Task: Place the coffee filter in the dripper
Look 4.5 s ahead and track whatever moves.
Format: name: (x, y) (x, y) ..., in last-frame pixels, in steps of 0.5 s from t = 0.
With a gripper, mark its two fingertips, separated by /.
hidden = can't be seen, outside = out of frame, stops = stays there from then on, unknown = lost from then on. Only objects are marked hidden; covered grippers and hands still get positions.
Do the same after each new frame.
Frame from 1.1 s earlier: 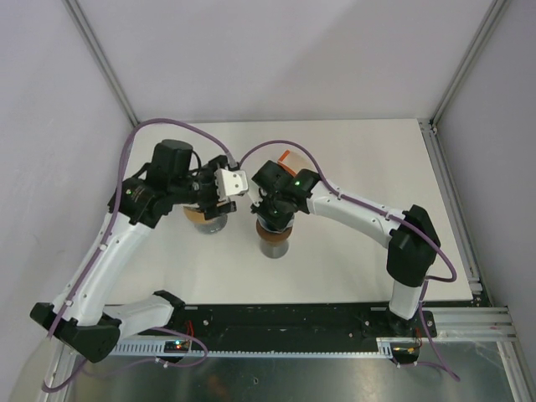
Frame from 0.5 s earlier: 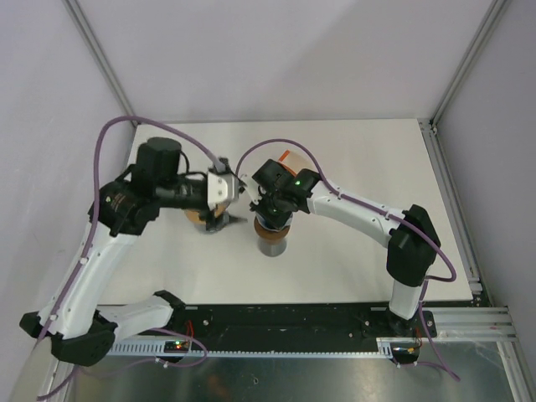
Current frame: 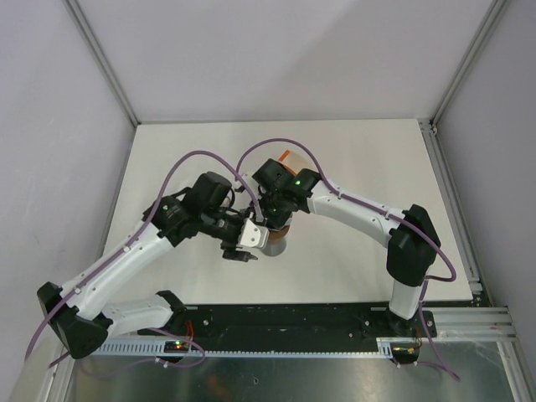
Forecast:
robot's left gripper: (266, 231)/(258, 257) (266, 226)/(263, 243) (264, 225)/(262, 235) (263, 224)/(262, 235) (263, 222)/(261, 236) (266, 204)/(264, 237) (229, 154)/(246, 182) (136, 151)/(168, 154) (117, 187)/(147, 183) (128, 200)/(155, 194)
robot's right gripper: (270, 225)/(270, 225) (270, 226)/(270, 226) (268, 224)/(269, 222) (269, 217)/(271, 213) (278, 201)/(283, 195) (294, 186)/(301, 181) (337, 172)/(359, 167) (378, 180)/(402, 184) (382, 187)/(405, 193) (381, 199)/(403, 206)

